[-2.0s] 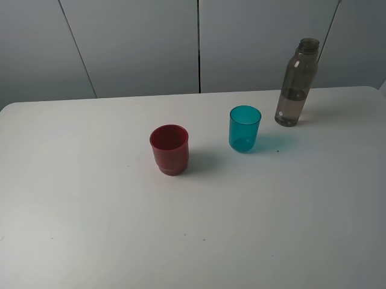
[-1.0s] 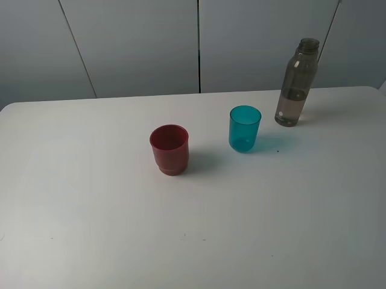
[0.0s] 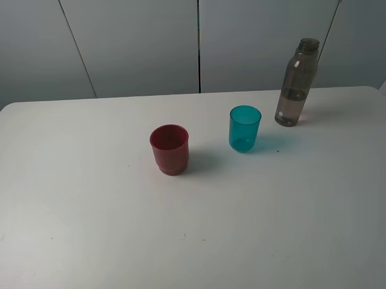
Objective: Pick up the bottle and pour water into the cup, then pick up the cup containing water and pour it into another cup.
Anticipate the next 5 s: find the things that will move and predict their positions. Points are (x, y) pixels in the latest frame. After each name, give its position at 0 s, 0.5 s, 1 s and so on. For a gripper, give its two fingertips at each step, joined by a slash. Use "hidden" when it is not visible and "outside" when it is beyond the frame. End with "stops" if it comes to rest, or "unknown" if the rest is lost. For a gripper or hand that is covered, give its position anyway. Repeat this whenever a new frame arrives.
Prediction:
black robot gripper: outside outside outside (355, 64)/(383, 55) (294, 107)/(329, 96) (280, 109)/(314, 99) (275, 107)/(309, 96) (272, 105)/(306, 94) (271, 104)/(305, 93) (269, 101)/(303, 91) (269, 98)/(302, 88)

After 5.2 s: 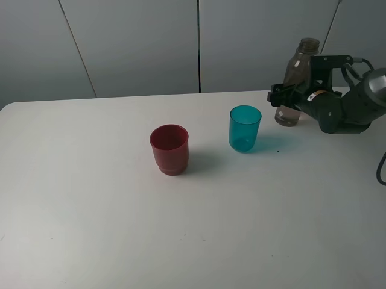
smoky transparent bottle: (297, 83) (297, 83) (294, 81) (290, 79) (285, 76) (280, 76) (279, 79) (279, 81) (280, 83) stops
black robot gripper: (268, 96)/(302, 87) (273, 94)/(300, 87) (273, 93)/(299, 84) (273, 91)/(298, 82) (271, 89)/(294, 76) (267, 91)/(287, 72) (267, 94)/(283, 71) (270, 96)/(283, 72) (272, 99)/(283, 73) (276, 100)/(282, 73) (281, 100)/(281, 72)

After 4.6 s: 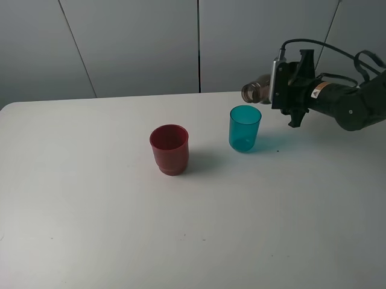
smoky transparent bottle: (282, 84) (283, 84) (283, 84) (283, 84) (284, 82) (285, 79) (286, 77) (287, 77) (288, 75) (289, 70) (289, 66)
black robot gripper: (277, 100)/(282, 73) (281, 100)/(280, 72) (283, 99)/(280, 72) (284, 99)/(279, 72) (286, 97)/(280, 71) (287, 94)/(281, 68) (288, 92)/(281, 66) (289, 92)/(282, 65) (290, 90)/(282, 63) (292, 85)/(282, 59) (294, 80)/(282, 55)

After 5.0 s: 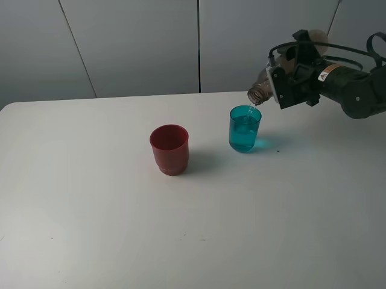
smoky transparent bottle: (289, 66) (287, 66) (286, 66) (286, 63) (292, 56) (301, 67) (311, 78) (311, 82) (312, 82) (312, 83) (313, 85)
black robot gripper: (294, 80)/(282, 55) (294, 79)/(279, 56) (293, 79)/(278, 56) (288, 80)/(283, 53) (281, 74)/(298, 50) (286, 82)/(308, 67) (291, 90)/(318, 84) (290, 94)/(318, 87) (290, 93)/(319, 86) (287, 93)/(320, 85) (285, 94)/(321, 85)

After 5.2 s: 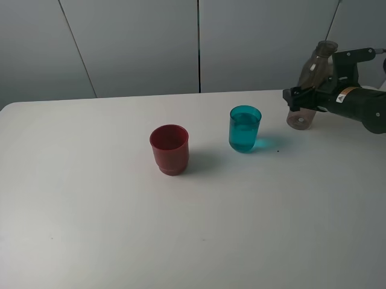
black robot gripper: (283, 94)/(321, 84) (284, 123)/(323, 109) (281, 147)/(319, 131) (253, 150)/(286, 130) (235, 152)/(265, 133) (231, 145)/(260, 127) (229, 138)/(258, 120) (227, 134)/(255, 115) (224, 133)/(253, 113) (224, 131)/(251, 112) (226, 130)/(250, 112)

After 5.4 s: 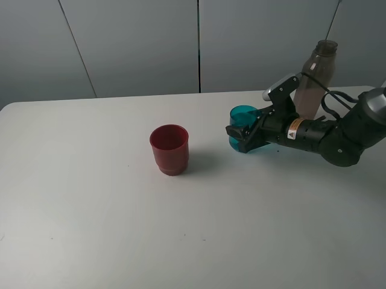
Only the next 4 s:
teal transparent cup: (244, 129) (246, 100) (218, 79) (195, 84) (185, 86) (180, 83) (177, 83) stops
black robot gripper: (227, 128)/(250, 113) (229, 100)/(252, 84) (200, 80)/(223, 62) (177, 86)/(201, 68) (168, 94)/(190, 70) (166, 99)/(181, 67) (168, 100)/(171, 64) (170, 100)/(166, 63) (171, 99)/(161, 62)

